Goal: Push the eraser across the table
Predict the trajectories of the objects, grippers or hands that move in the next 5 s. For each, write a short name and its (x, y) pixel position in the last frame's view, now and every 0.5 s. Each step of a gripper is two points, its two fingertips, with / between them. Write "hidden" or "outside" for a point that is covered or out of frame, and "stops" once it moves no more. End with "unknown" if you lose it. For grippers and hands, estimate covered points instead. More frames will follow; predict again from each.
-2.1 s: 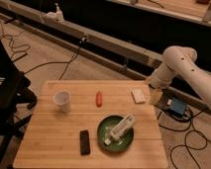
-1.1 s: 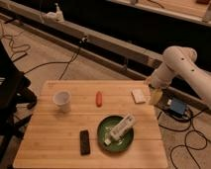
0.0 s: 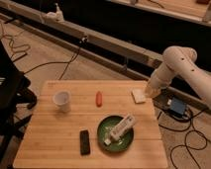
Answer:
robot's right gripper: (148, 100)/(146, 92) (141, 101)/(140, 100) (122, 110)/(122, 109) (108, 120)/(108, 119) (98, 132)/(97, 131) (98, 132)/(97, 131) (92, 132)/(91, 131) (87, 135)/(86, 134) (85, 136)/(84, 135) (86, 137)/(85, 136) (90, 137)/(89, 136)

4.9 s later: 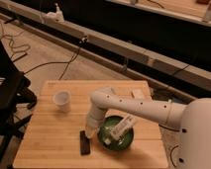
black rectangular eraser: (85, 142) (85, 142) (84, 143) (81, 143) (75, 143) (71, 142) (70, 142) (68, 143) (64, 144) (59, 145) (54, 146)
robot's right gripper: (89, 137)/(88, 136) (91, 139)/(90, 138) (91, 142)/(90, 141) (87, 143)/(86, 142) (79, 142)/(78, 141) (77, 143)/(76, 142) (78, 143)/(77, 142) (77, 143)/(76, 142) (72, 144)/(71, 143) (64, 145)/(63, 144) (58, 146)/(57, 145)

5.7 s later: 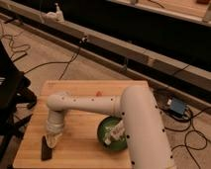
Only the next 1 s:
black rectangular eraser: (46, 148) (40, 150) (34, 152)
robot's right gripper: (52, 148)/(50, 147) (46, 150)/(44, 149) (39, 152)/(38, 152)

